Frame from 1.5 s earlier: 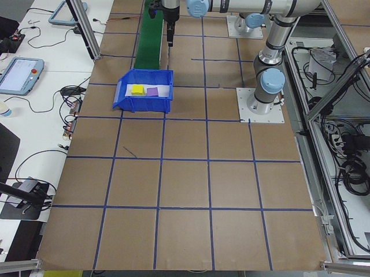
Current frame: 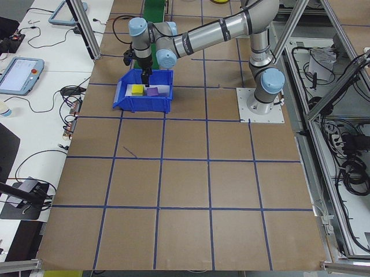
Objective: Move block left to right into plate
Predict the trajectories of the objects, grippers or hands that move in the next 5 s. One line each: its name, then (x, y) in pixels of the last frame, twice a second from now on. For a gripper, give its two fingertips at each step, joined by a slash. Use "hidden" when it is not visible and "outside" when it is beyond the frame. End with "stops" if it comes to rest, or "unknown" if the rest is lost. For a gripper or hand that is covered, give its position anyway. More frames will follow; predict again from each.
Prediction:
purple block: (153, 92) (153, 92) (153, 92) (153, 87) (152, 65) (151, 43) (150, 50) (149, 55) (149, 53) (149, 51) hidden
robot's left gripper: (147, 86)/(150, 74) (152, 93)/(154, 82) (154, 96)/(155, 87) (152, 93)/(153, 90) (147, 67)/(147, 64) (153, 43)/(154, 39) (152, 54)/(152, 48) (149, 58)/(149, 47) (146, 55)/(146, 44) (136, 70)/(137, 58) (134, 85)/(135, 73)

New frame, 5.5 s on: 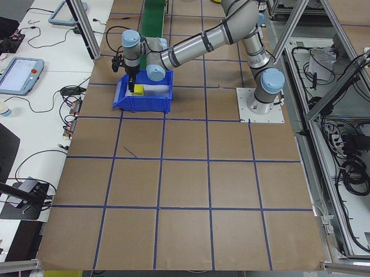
purple block: hidden hidden (150, 38) (150, 35) hidden hidden hidden hidden (153, 20) (153, 18) (154, 15)
yellow block: (138, 90) (138, 89) (137, 82) (137, 61) (140, 55) (144, 58) (147, 58) (147, 54) (148, 50) (148, 46) (149, 43)
robot's left gripper: (132, 91)/(134, 79) (137, 92)/(138, 88) (134, 86)/(135, 83) (132, 62)/(133, 58) (144, 57)/(145, 49) (146, 61)/(148, 49) (144, 51)/(146, 40) (163, 48)/(163, 36) (169, 48)/(168, 37) stops

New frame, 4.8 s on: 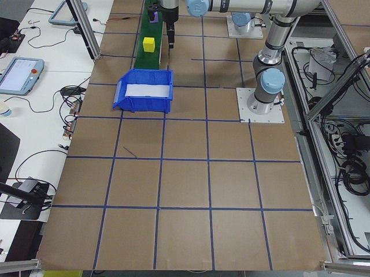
yellow block: (149, 44) (149, 41) (150, 38) (150, 35) (150, 31) (151, 29) (152, 26) (152, 23) (153, 20) (153, 17) (153, 15)
robot's right gripper: outside outside (155, 0)/outside (155, 2)/outside (155, 3)/outside (155, 6)/(155, 4) (155, 1)/outside outside outside outside outside

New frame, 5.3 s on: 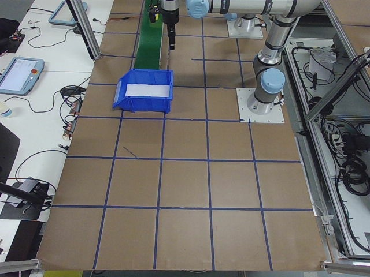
yellow block: (153, 13) (154, 10) (154, 8) (155, 6) (155, 3) (155, 2) (156, 1) hidden hidden hidden hidden
robot's right gripper: outside outside outside outside outside (150, 3)/(151, 2) outside outside outside outside outside

